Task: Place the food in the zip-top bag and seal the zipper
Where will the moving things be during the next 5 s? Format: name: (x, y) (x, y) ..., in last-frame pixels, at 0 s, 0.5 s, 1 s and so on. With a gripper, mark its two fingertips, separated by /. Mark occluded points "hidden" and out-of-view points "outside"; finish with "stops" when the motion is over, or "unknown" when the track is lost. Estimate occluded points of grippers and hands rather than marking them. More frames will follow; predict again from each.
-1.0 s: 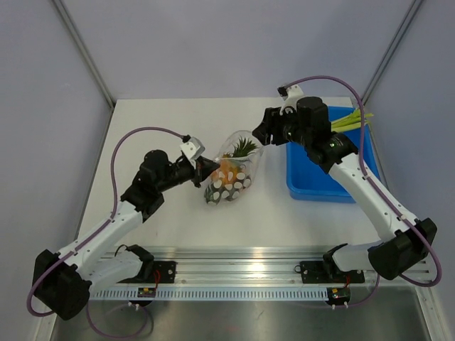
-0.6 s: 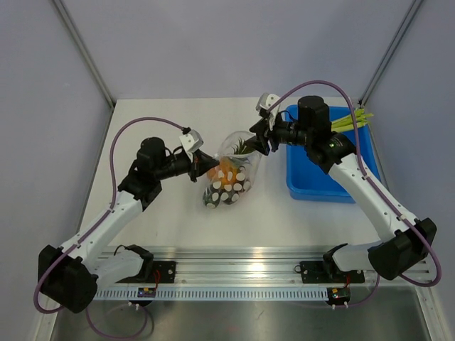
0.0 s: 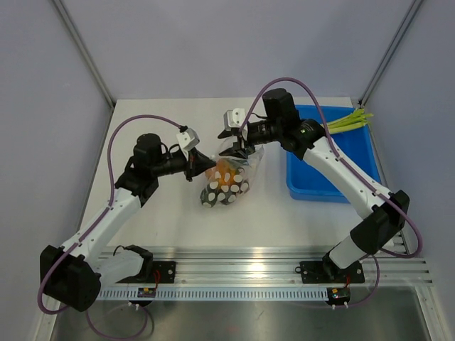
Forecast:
clear polka-dot zip-top bag: (232, 173) (231, 174) (230, 175) (230, 176) (231, 177) (232, 177) (232, 177) (231, 178) (228, 180) (234, 179) (242, 183)
toy pineapple: (230, 168) (230, 169) (230, 170) (229, 170) (229, 170) (229, 170) (229, 171) (230, 172) (232, 173) (238, 173) (247, 177)
robot's left gripper: (216, 163)/(216, 163) (215, 163)/(215, 163) (214, 163)/(214, 163) (213, 164)/(213, 164) (212, 162)/(214, 169) (215, 163)/(216, 169) (215, 165)/(215, 165) (211, 160)/(211, 160) (202, 153)/(202, 153) (194, 147)/(194, 147) (190, 141)/(193, 142)
robot's right gripper: (220, 154)/(218, 138) (216, 161)/(214, 153) (210, 164)/(208, 158) (209, 160)/(209, 159) (211, 161)/(211, 160) (211, 161)/(211, 160) (212, 161)/(211, 160) (220, 159)/(220, 158) (239, 160)/(239, 160) (255, 166)/(255, 165) (266, 171)/(266, 170)

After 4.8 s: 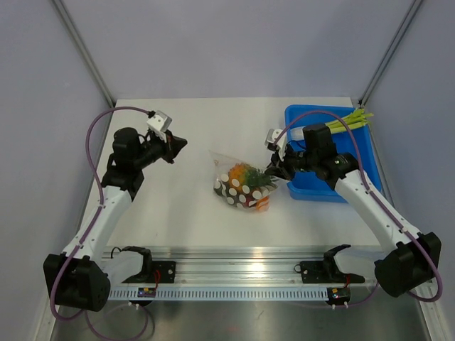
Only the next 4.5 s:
clear polka-dot zip-top bag: (242, 183) (244, 184) (245, 185) (245, 186) (245, 187) (241, 184) (229, 175) (224, 165) (210, 117) (215, 124)
toy pineapple: (247, 177) (247, 178) (248, 178) (248, 178) (248, 178) (243, 176) (230, 167) (226, 158) (211, 112) (217, 118)
robot's left gripper: (187, 141)/(187, 141) (215, 138)/(225, 158) (232, 141)/(236, 161) (240, 157)/(241, 166) (241, 164)/(241, 164) (229, 159)/(229, 159) (219, 151)/(219, 151) (217, 135)/(217, 135) (203, 103)/(217, 118) (196, 112)/(216, 128)
robot's right gripper: (266, 170)/(266, 170) (265, 170)/(266, 169) (265, 170)/(266, 169) (264, 171)/(265, 170) (264, 171)/(265, 170) (264, 168)/(264, 167) (263, 166)/(263, 165) (256, 158)/(262, 145) (259, 143)/(278, 126) (276, 130)/(301, 126)

